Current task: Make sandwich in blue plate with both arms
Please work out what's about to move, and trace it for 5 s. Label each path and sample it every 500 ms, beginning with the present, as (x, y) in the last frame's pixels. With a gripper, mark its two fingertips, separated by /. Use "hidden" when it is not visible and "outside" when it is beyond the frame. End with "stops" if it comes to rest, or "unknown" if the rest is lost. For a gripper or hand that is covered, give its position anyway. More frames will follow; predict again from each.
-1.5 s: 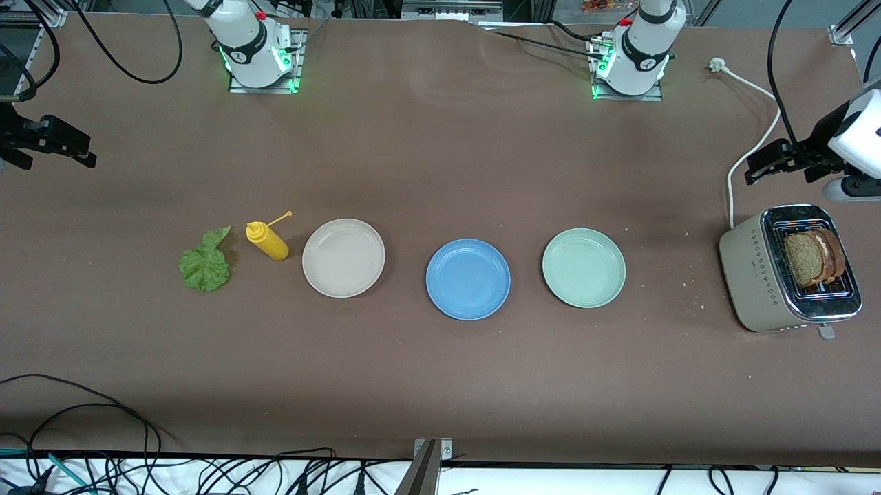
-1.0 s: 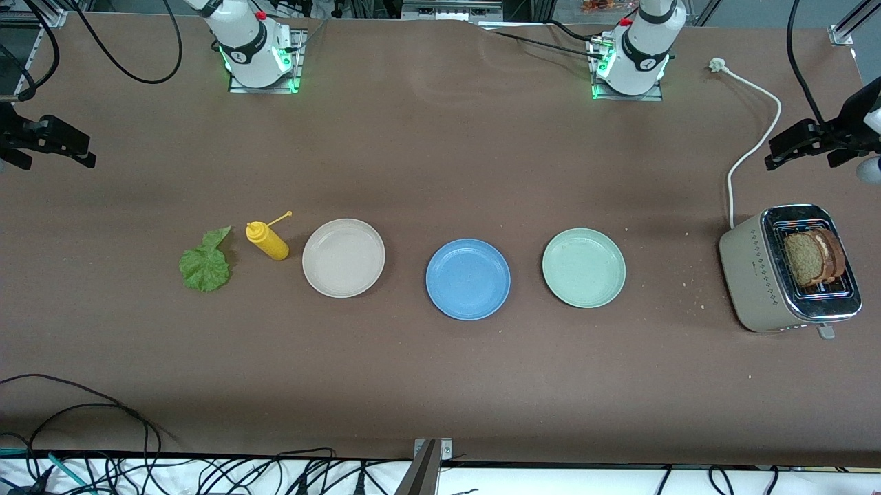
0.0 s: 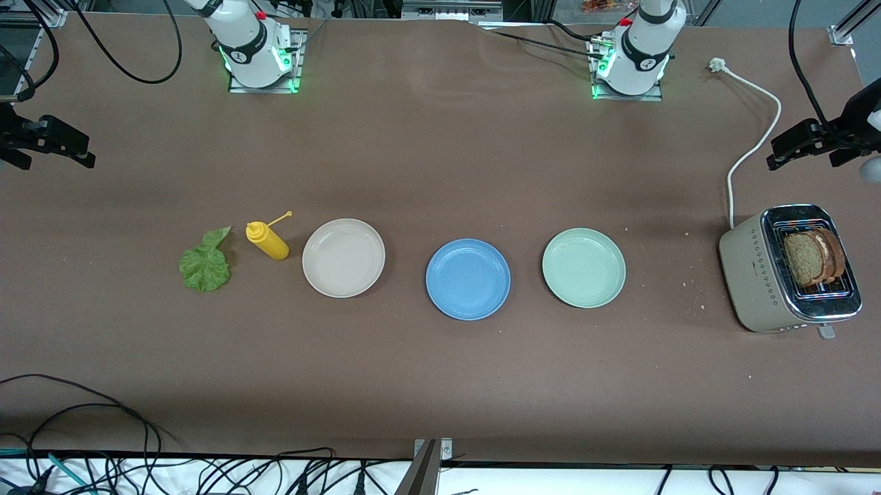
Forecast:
robot's left gripper: (771, 164)/(830, 161) (772, 164)/(830, 161) (772, 164)/(830, 161) (772, 164)/(831, 161) (772, 164)/(831, 161) (772, 164)/(831, 161) (772, 164)/(831, 161) (773, 164)/(831, 161) (779, 165)/(837, 161) (769, 196)/(823, 189) (802, 230)/(852, 222)

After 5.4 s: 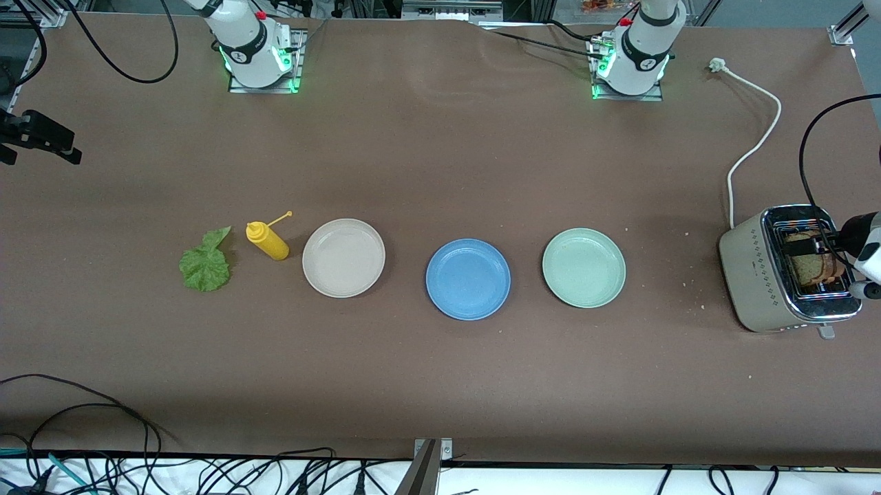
brown bread slice: (803, 258) (803, 258) (803, 258) (803, 258) (799, 258) (795, 258) (798, 258) (826, 237) (838, 226) (804, 237) (719, 248)
robot's left gripper: (787, 249)/(833, 241) (786, 252)/(831, 245) (786, 253)/(831, 247) (789, 257)/(834, 251) (788, 258)/(827, 253) (798, 257)/(807, 256) (802, 257)/(808, 257) (846, 226)/(850, 226) (869, 209)/(875, 209) (833, 220)/(838, 220) (745, 243)/(749, 243)

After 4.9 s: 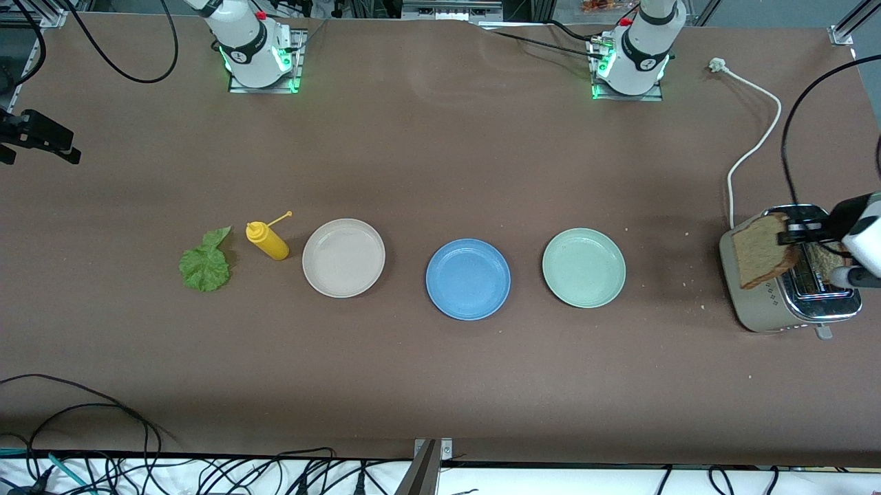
brown bread slice: (763, 249) (607, 246) (540, 252) (473, 258) (461, 267) (460, 277) (472, 281) stops
robot's left gripper: (778, 239)/(782, 239) (627, 239)/(630, 239) (511, 251)/(514, 251) (465, 250)/(467, 250) (470, 260)/(473, 260) (469, 268)/(472, 268) (482, 284)/(502, 280) (516, 296)/(543, 286) (593, 284)/(626, 274) (677, 240)/(723, 237) (749, 188)/(805, 188)
robot's right gripper: (15, 158)/(75, 158) (15, 158)/(75, 158) (15, 158)/(75, 158) (14, 158)/(74, 158) (14, 158)/(74, 158) (14, 158)/(74, 158) (14, 158)/(74, 158) (14, 158)/(75, 158) (36, 169)/(94, 168) (75, 184)/(129, 182) (132, 232)/(176, 231)

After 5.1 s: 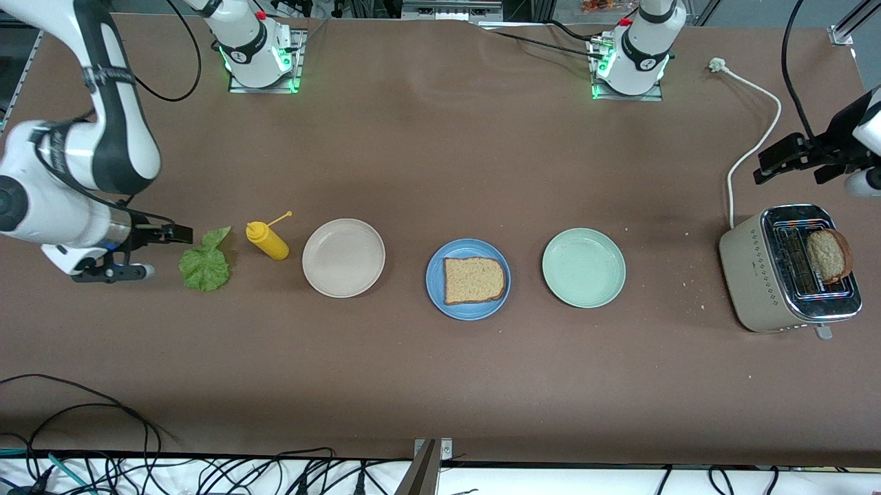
green lettuce leaf: (205, 264) (205, 264) (203, 261) (195, 255) (178, 249) (251, 235) (389, 240) (445, 265) (474, 290) (493, 318) (493, 318)
robot's left gripper: (757, 179)/(814, 178) (765, 168)/(824, 166) (783, 166)/(844, 162) (807, 163)/(870, 157) stops
robot's right gripper: (145, 240)/(187, 239) (178, 258)/(214, 256) (191, 262)/(216, 260) (198, 260)/(205, 259) (175, 254)/(182, 253) (237, 240)/(243, 240) (382, 251)/(388, 250) (449, 276)/(455, 274) (464, 294)/(483, 287) (442, 291)/(479, 278) (392, 273)/(433, 262)

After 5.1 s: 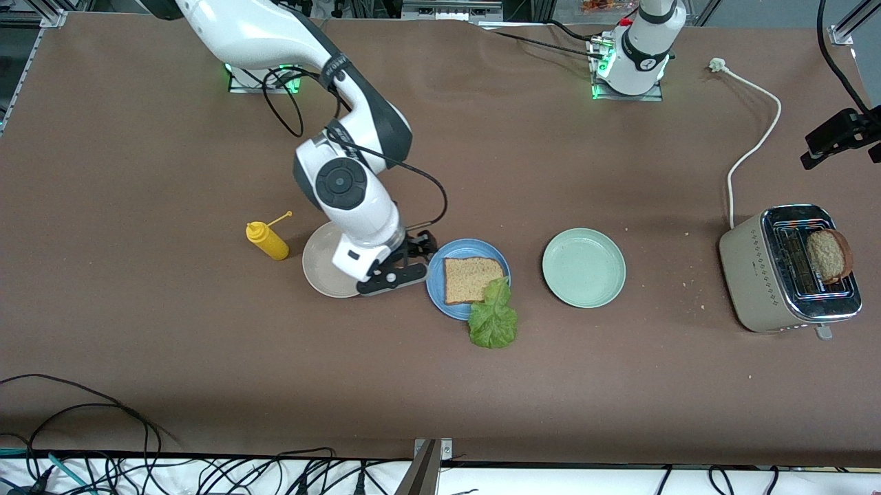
yellow mustard bottle: (267, 241) (267, 241) (267, 241) (267, 241) (267, 241) (267, 241) (267, 241) (267, 241) (270, 243) (263, 252) (297, 253)
robot's left gripper: (806, 163)/(870, 157) (811, 172)/(873, 164) (849, 182)/outside (833, 191)/outside (823, 195)/outside stops
robot's right gripper: (385, 271)/(426, 260) (278, 256)/(324, 246) (200, 222)/(246, 208) (186, 221)/(219, 196) (211, 240)/(232, 208) (240, 255)/(252, 221) (256, 257)/(261, 221) (265, 253)/(267, 218) (274, 243)/(274, 232) (262, 257)/(263, 252) (298, 255)/(299, 251)

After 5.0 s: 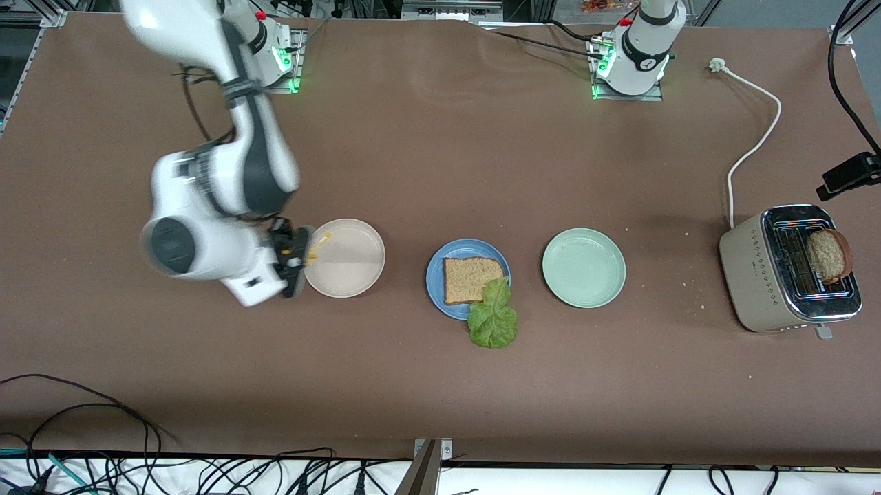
yellow mustard bottle: (293, 253) (336, 253) (360, 260) (388, 254) (381, 257) (337, 274) (310, 272) (291, 255) (271, 241) (268, 231) (266, 233)
robot's left gripper: (822, 195)/(880, 185) (822, 195)/(880, 185) (822, 195)/outside (813, 201)/(871, 191) (814, 221)/(868, 208) (834, 240)/outside (835, 250)/outside (827, 251)/(870, 244) (827, 251)/(863, 246) (835, 248)/(848, 246) (845, 247)/(850, 246)
robot's right gripper: (291, 256)/(292, 251) (349, 257)/(350, 253) (371, 268)/(371, 263) (405, 258)/(403, 255) (395, 259)/(393, 256) (349, 278)/(349, 274) (334, 275)/(335, 270) (293, 257)/(293, 254) (270, 242)/(269, 239) (269, 228)/(268, 226) (265, 230)/(264, 228)

